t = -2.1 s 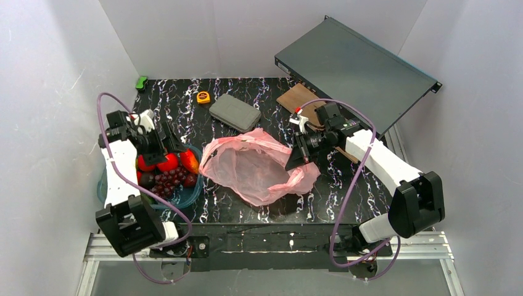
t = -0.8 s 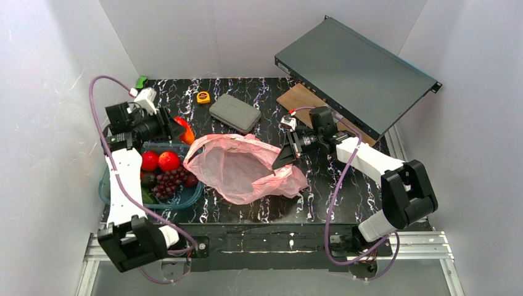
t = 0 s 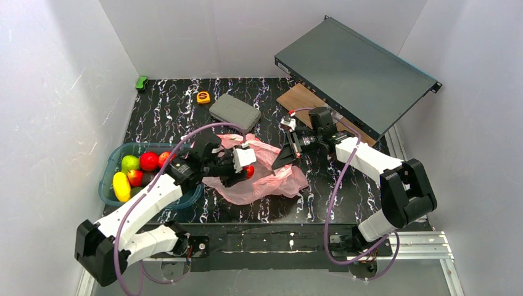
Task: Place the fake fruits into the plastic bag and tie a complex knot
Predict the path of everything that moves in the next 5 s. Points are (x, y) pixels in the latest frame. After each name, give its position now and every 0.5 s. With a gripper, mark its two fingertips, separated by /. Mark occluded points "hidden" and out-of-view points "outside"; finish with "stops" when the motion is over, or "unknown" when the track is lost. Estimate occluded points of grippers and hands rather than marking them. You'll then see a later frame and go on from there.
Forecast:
orange-red mango: (247, 172) (256, 171) (259, 173) (255, 174) hidden (242, 178) hidden hidden hidden hidden hidden
red apple: (168, 161) (168, 161) (168, 161) (168, 161) hidden hidden hidden (170, 162) (171, 162) (170, 132) (189, 118)
robot's left gripper: (245, 165)/(247, 176) (244, 152)/(247, 176) (230, 187)/(226, 212) (225, 189)/(225, 189) (204, 168)/(204, 168) (200, 151)/(208, 175) (145, 139)/(168, 139) (159, 162)/(177, 157) (167, 165)/(183, 160) (154, 124)/(172, 122) (237, 146)/(245, 165)
robot's right gripper: (272, 167)/(272, 167) (272, 167)/(272, 167) (272, 169)/(272, 169) (278, 166)/(278, 166) (286, 171)/(286, 171) stops

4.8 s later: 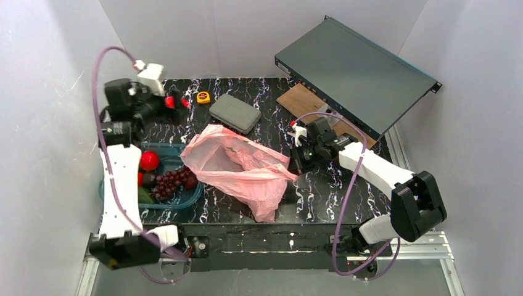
red apple: (175, 102) (209, 140) (234, 167) stops
bunch of purple grapes: (169, 182) (169, 182) (169, 182) (169, 182) (169, 182) (169, 182) (168, 178) (170, 147) (195, 111) (244, 147) (238, 162)
dark red plum: (190, 181) (190, 181) (190, 181) (190, 181) (190, 181) (190, 182) (187, 186) (181, 192) (178, 191) stops
robot's left gripper: (170, 105)/(189, 111) (237, 154)/(244, 171) (240, 150)/(251, 169) (188, 97)/(207, 108) (154, 164)/(170, 167) (173, 171)/(182, 184) (175, 166)/(175, 167) (154, 130)/(155, 130) (226, 109)/(227, 111) (249, 155)/(249, 157) (237, 159)/(237, 161)

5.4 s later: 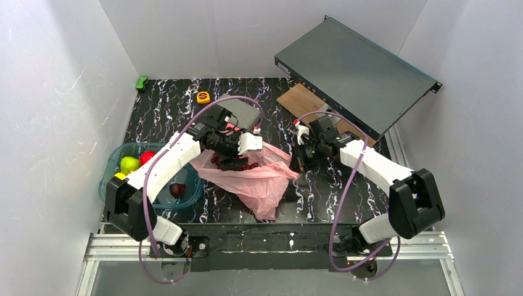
bunch of purple grapes: (235, 165) (231, 177) (230, 180) stops
green avocado: hidden (143, 195) (143, 195) (143, 195) (145, 194) (155, 194) (157, 166) (208, 144) (234, 174) (247, 169) (249, 169)
dark purple round fruit: hidden (153, 177) (153, 177) (153, 177) (154, 177) (154, 176) (165, 172) (163, 173) hidden hidden hidden
robot's left gripper: (241, 152)/(241, 167) (224, 103)/(237, 126) (127, 132)/(151, 131) (130, 182)/(152, 177) (137, 195)/(158, 189) (147, 188)/(154, 186) (140, 146)/(149, 145) (229, 148)/(232, 158) (244, 153)/(246, 163) (255, 150)/(260, 171) (276, 159)/(275, 176)

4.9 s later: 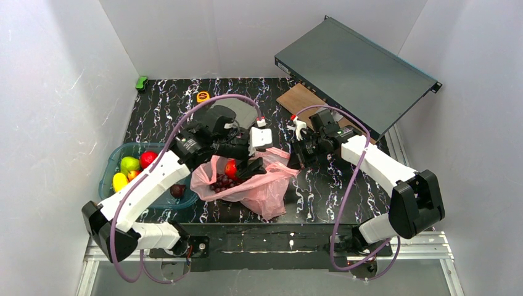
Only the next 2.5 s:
pink plastic bag: (245, 179) (245, 180) (243, 175) (243, 170) stops
robot's left gripper: (267, 152)/(267, 171) (280, 167)/(279, 174) (274, 149)/(274, 149) (273, 143)/(273, 143) (278, 139)/(278, 139) (276, 123)/(276, 123)
robot's right gripper: (286, 172)/(286, 172) (285, 170)/(285, 170) (280, 158)/(290, 147) (297, 154)/(309, 130) (263, 160)/(274, 133) (257, 160)/(263, 146)

